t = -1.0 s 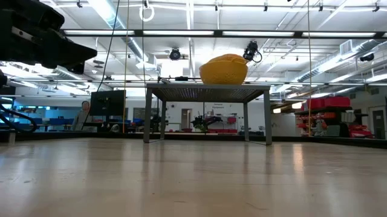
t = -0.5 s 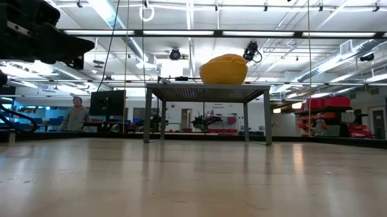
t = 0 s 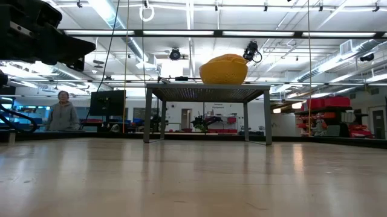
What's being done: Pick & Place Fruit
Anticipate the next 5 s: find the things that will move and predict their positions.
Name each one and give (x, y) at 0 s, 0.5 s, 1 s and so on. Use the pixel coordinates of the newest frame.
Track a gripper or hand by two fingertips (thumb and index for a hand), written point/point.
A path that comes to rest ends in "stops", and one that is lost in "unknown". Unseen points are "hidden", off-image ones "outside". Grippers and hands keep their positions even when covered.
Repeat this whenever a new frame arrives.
robot's right gripper: outside outside outside outside outside outside outside outside (242, 8)/(242, 8) (266, 38)/(266, 39) (284, 45)/(284, 45)

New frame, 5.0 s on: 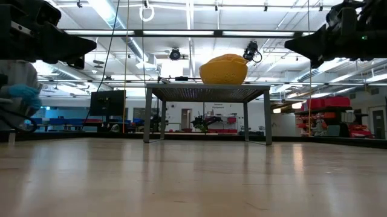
hand in blue glove on the left: (33, 87)/(39, 93) (24, 89)/(29, 95) (14, 90)/(19, 95) (28, 97)/(32, 102) (31, 95)/(34, 99) (47, 103)/(51, 107) (62, 102)/(65, 107) (57, 105)/(59, 109) (60, 113)/(63, 116) (63, 119)/(66, 122) outside
hand in blue glove on the right: (36, 98)/(40, 107) (19, 100)/(23, 107) outside outside outside outside outside outside outside outside outside
robot's right gripper: (284, 45)/(284, 45) (291, 52)/(291, 52) (296, 56)/(296, 56) (300, 59)/(300, 60) (304, 56)/(304, 56) stops

